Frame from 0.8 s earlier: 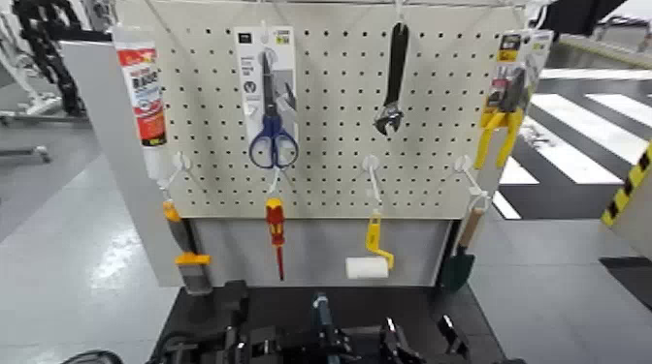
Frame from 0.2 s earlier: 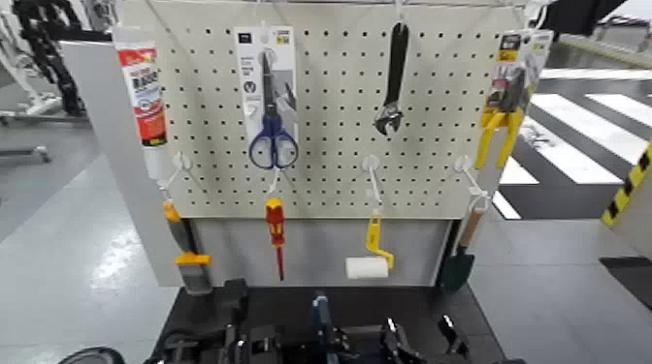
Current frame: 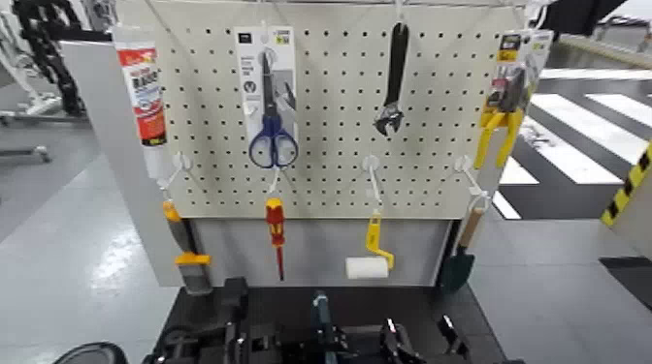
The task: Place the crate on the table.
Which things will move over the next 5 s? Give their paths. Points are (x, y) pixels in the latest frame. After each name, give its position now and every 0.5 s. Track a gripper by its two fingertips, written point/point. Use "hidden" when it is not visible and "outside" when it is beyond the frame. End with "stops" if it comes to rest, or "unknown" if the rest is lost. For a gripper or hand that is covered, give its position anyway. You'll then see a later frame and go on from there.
dark blue crate with handle: (326, 360) (324, 352) (321, 344) (321, 337) (319, 336) (317, 340) stops
robot's left gripper: (350, 343)/(350, 341) (344, 328)/(344, 326) (338, 314)/(338, 312) (339, 308)/(339, 306) (338, 303)/(338, 302) (336, 307)/(336, 296) (328, 315)/(324, 283) (318, 322)/(309, 283) (279, 314)/(286, 289) (228, 295)/(260, 287) (193, 296)/(244, 296)

